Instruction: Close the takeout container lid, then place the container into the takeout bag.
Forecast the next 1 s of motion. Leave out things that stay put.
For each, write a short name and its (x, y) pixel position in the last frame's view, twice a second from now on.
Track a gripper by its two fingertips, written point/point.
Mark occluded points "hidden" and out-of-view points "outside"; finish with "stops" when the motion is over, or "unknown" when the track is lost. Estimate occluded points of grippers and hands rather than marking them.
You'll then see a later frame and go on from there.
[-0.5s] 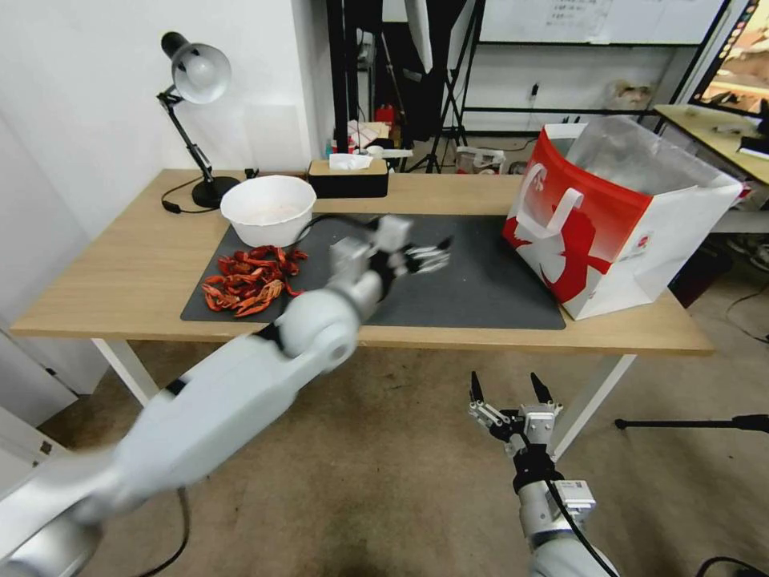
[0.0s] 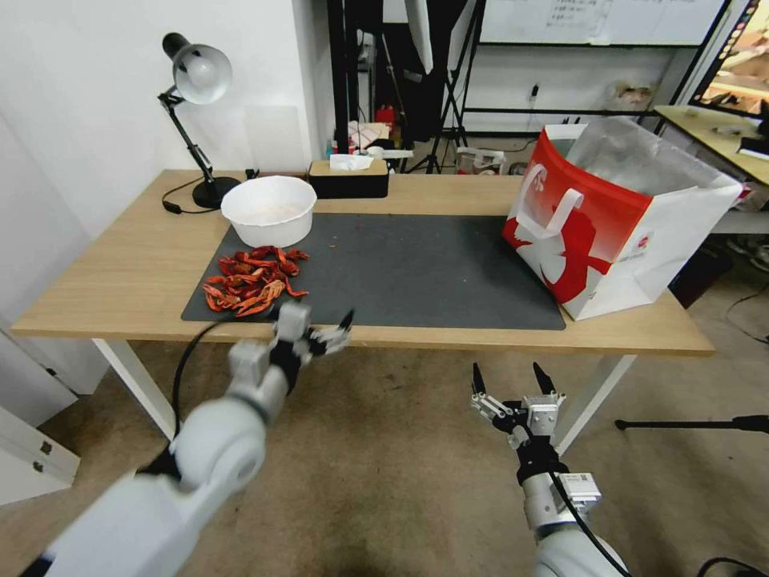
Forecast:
robot's left gripper: (298, 304)/(349, 316) (256, 329)/(311, 331) (245, 347)/(300, 346)

